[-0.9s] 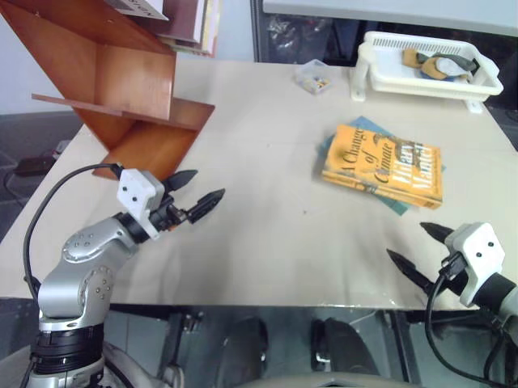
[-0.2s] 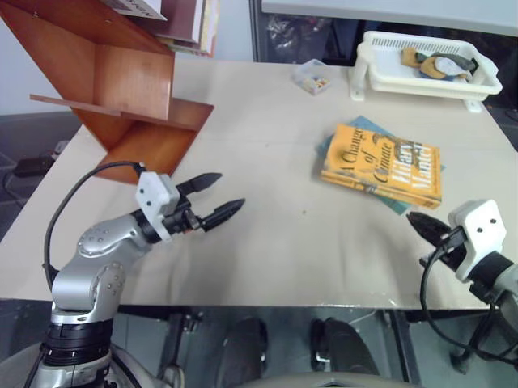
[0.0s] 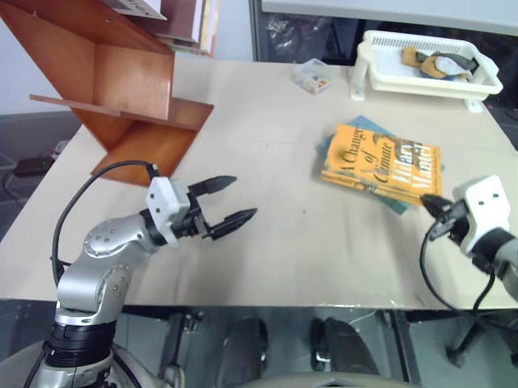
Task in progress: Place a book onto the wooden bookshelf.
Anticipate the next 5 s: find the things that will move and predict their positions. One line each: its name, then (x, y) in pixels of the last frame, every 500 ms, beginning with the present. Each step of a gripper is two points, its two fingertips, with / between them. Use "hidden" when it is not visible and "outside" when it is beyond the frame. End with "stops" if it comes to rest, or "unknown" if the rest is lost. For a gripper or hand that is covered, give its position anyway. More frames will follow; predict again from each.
orange hardcover book: (384, 165) (384, 165) (384, 165) (372, 159) (370, 158) (368, 157) (368, 157) (371, 156) (384, 147) (334, 114) (254, 78)
left gripper: (237, 178)/(257, 209) (246, 181)/(265, 215) (248, 183)/(268, 218) (242, 182)/(264, 213) (261, 174)/(284, 191) (326, 176)/(334, 179) (336, 167)/(340, 156) (340, 165)/(344, 152) (346, 155)/(351, 143) (288, 118)/(293, 117) (199, 68)/(206, 87)
right gripper: (426, 205)/(420, 196) (432, 190)/(428, 183) (431, 191)/(427, 185) (411, 192)/(406, 189) (427, 199)/(408, 208) (431, 189)/(392, 208) (436, 177)/(390, 198) (443, 170)/(394, 191) (446, 166)/(396, 187) (421, 161)/(379, 191) (383, 154)/(353, 197)

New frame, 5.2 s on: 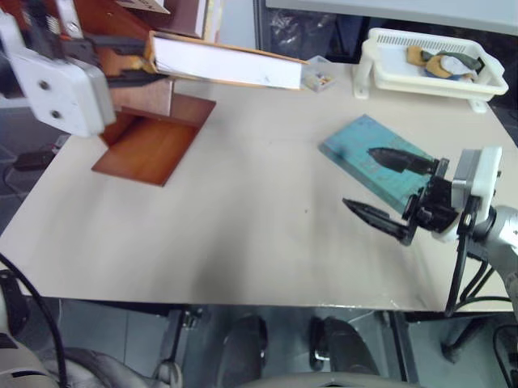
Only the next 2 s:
orange hardcover book: (222, 63) (121, 89) (120, 86) (107, 93) (94, 98)
left gripper: (163, 48)/(172, 74) (79, 74)/(85, 94) (94, 74)/(99, 95) (161, 99)/(178, 133) (230, 144)/(257, 177)
right gripper: (367, 151)/(342, 200) (351, 134)/(332, 185) (325, 121)/(304, 177) (336, 143)/(314, 187) (363, 172)/(336, 203)

